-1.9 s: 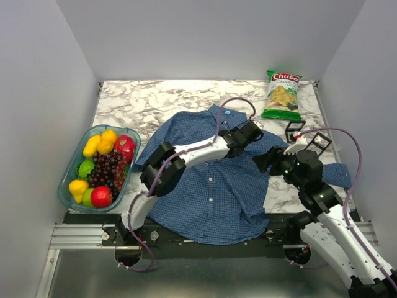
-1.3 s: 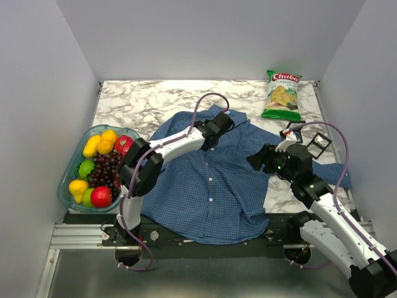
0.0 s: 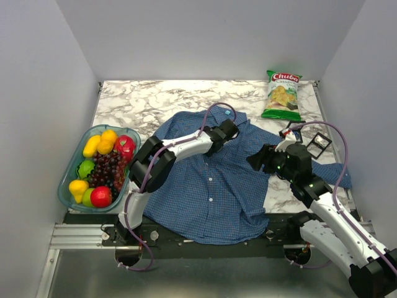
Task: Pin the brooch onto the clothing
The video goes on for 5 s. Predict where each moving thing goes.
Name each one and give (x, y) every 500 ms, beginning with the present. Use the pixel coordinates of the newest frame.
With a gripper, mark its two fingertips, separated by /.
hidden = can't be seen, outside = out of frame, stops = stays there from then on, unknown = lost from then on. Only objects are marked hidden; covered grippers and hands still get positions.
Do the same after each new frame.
robot's left gripper: (200, 148)/(200, 148) (204, 146)/(204, 146) (207, 147)/(207, 147) (200, 145)/(200, 145) (201, 148)/(201, 148) (203, 149)/(203, 149) (203, 152)/(203, 152) (204, 152)/(204, 152) (206, 152)/(206, 152) (208, 153)/(208, 153) (213, 154)/(213, 154)
robot's right gripper: (248, 158)/(258, 158) (248, 158)/(258, 159) (247, 159)/(258, 159) (231, 160)/(241, 160) (229, 153)/(239, 154) (237, 150)/(247, 152) (239, 159)/(250, 161) (240, 160)/(250, 162) (240, 160)/(251, 162) (240, 159)/(251, 161) (239, 156)/(249, 157)

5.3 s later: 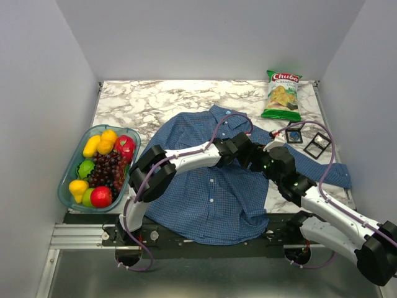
blue checked shirt: (217, 176) (219, 177) (220, 178) (221, 179) (221, 179) (221, 179) (223, 179) stops
round white brooch: hidden hidden hidden (233, 157) (228, 159) (229, 155) (232, 151) (235, 148) (236, 148) (232, 152) (232, 154)
robot's left gripper: (215, 156)/(215, 156) (221, 157)/(221, 157) (227, 159)/(227, 159) (229, 160)/(229, 160) (224, 161)/(224, 161) (226, 160)/(226, 160) (226, 154)/(226, 154) (232, 151)/(232, 151) (233, 150)/(233, 150) (229, 154)/(229, 154) (228, 157)/(228, 157)
robot's right gripper: (238, 154)/(248, 156) (237, 150)/(247, 151) (236, 146)/(246, 148) (234, 145)/(243, 145) (228, 145)/(236, 146) (231, 147)/(240, 148) (238, 160)/(249, 161) (236, 167)/(247, 168) (237, 163)/(249, 162) (235, 162)/(245, 156) (232, 159)/(240, 153)

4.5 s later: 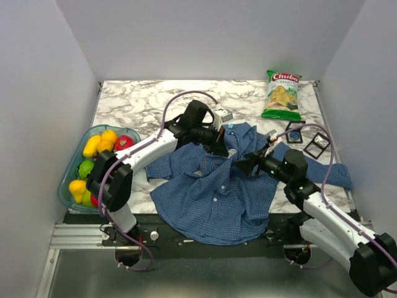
robot's right gripper: (234, 162)/(243, 155) (231, 159)/(239, 153) (231, 158)/(236, 154) (231, 157)/(234, 154) (231, 155)/(233, 154) (231, 154)/(233, 153) (232, 153)/(233, 153) (234, 150)/(236, 150) (236, 149)/(237, 149) (237, 149)/(237, 149) (238, 149)/(242, 148)

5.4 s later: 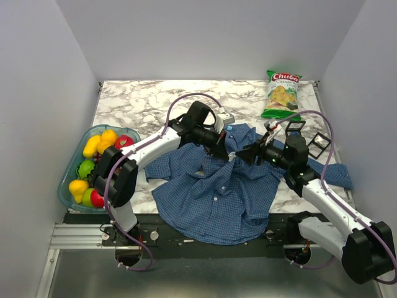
robot's right gripper: (236, 152)/(242, 147) (232, 157)/(235, 153) (232, 157)/(233, 156) (232, 158)/(233, 156) (232, 158)/(232, 158) (232, 158)/(232, 158) (232, 158)/(233, 157) (231, 161)/(235, 155) (232, 162)/(234, 158) stops

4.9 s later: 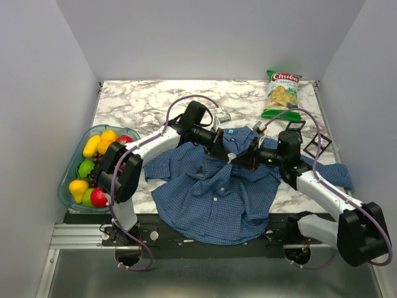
round white brooch: (231, 157) (230, 156) (230, 154) (230, 152) (233, 151) (235, 150) (236, 150) (225, 148) (223, 150) (222, 151) (219, 151)
robot's left gripper: (229, 160)/(229, 160) (229, 160)/(229, 160) (228, 158)/(228, 158) (228, 156)/(228, 156) (230, 155)/(230, 155) (231, 153)/(231, 153) (232, 152)/(232, 152) (222, 152)/(222, 152) (217, 152)/(224, 158) (195, 133)/(211, 141) (191, 144)/(205, 147)
robot's right gripper: (232, 160)/(233, 158) (231, 159)/(232, 158) (231, 157)/(231, 156) (232, 155)/(233, 154) (235, 153)/(235, 153) (237, 152)/(237, 152) (238, 151)/(239, 151) (246, 144)/(256, 143) (270, 130)/(282, 133) (288, 124)/(299, 128) (292, 129)/(302, 133)

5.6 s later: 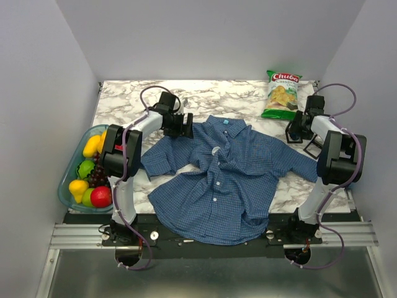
robot's left gripper: (177, 136)/(192, 137) (167, 133)/(183, 134) (172, 128)/(189, 129) (177, 129)/(193, 131) (177, 127)/(193, 130) (177, 128)/(193, 131) (179, 129)/(195, 132) stops
robot's right gripper: (292, 134)/(301, 138) (291, 134)/(300, 137) (290, 134)/(300, 137) (287, 133)/(300, 137) (289, 134)/(298, 137) (290, 134)/(297, 136) (284, 137)/(291, 139) (277, 136)/(285, 138) (283, 130)/(292, 133) (286, 132)/(296, 135) (286, 134)/(295, 137)

